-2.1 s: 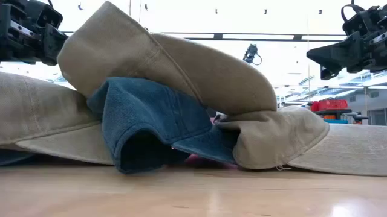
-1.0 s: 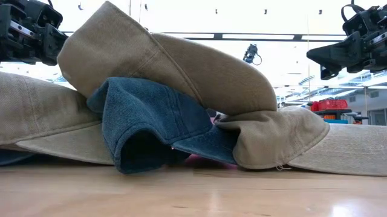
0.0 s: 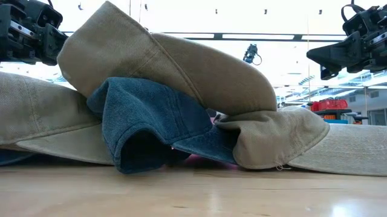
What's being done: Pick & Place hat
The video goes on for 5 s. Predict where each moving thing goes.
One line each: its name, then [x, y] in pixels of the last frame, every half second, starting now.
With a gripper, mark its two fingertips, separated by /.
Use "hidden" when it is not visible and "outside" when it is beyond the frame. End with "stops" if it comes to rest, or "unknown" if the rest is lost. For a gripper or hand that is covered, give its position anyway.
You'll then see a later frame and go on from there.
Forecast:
robot's left gripper: [94, 47]/[94, 47] [94, 47]/[94, 47] [94, 47]/[94, 47] [94, 47]/[94, 47] [102, 54]/[102, 54] [103, 47]/[103, 47] outside outside outside outside outside
robot's right gripper: [309, 54]/[307, 55] [309, 54]/[307, 55] [309, 54]/[307, 55] [303, 50]/[302, 52] [299, 46]/[299, 49] [295, 38]/[295, 40] [282, 5]/[282, 5] outside outside outside outside

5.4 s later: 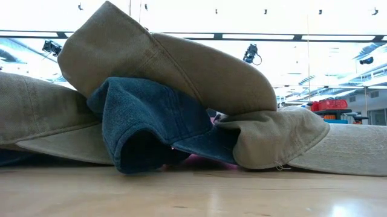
tan baseball cap: [158, 68] [158, 68] [158, 68] [158, 68] [156, 66] [160, 53] [207, 8] [257, 1] hidden hidden hidden
robot's right gripper: outside outside/[223, 2] [227, 40]/[224, 57] [221, 61]/[218, 75] [226, 88]/[226, 96] [225, 60]/[225, 61] [254, 7]/[254, 8] outside outside outside outside

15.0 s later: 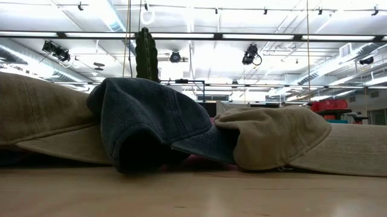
tan baseball cap: hidden hidden [243, 15] [262, 51] [280, 86] [284, 96] [284, 98] [283, 101] [275, 105] [273, 109] [275, 112]
robot's right gripper: outside outside [281, 3]/[281, 3] [290, 34]/[290, 34] [302, 54]/[302, 55] [293, 57]/[293, 57] [292, 60]/[292, 60] [293, 65]/[293, 65] [285, 77]/[285, 77] [287, 80]/[287, 80] [287, 85]/[287, 85]

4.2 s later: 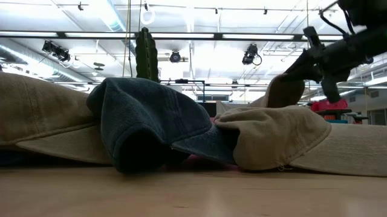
robot's right gripper: [281, 77]/[281, 77] [287, 80]/[287, 80] [288, 87]/[288, 89] [286, 76]/[286, 93] [282, 67]/[281, 89] [282, 77]/[282, 94] [280, 90]/[281, 95] [278, 84]/[281, 98] [275, 60]/[280, 92] [264, 46]/[269, 68] [281, 69]/[285, 73]

